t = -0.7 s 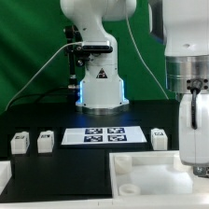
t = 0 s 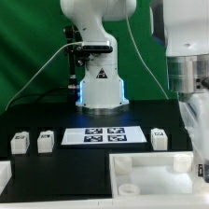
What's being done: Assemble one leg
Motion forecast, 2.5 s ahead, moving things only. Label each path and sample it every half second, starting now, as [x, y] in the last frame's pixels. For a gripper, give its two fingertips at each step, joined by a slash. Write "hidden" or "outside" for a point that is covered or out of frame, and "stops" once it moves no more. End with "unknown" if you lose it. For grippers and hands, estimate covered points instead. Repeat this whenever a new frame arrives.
gripper: [200, 160]/outside [191, 163]/outside [184, 166]/outside [197, 165]/outside [207, 165]/outside [206, 165]/[207, 173]

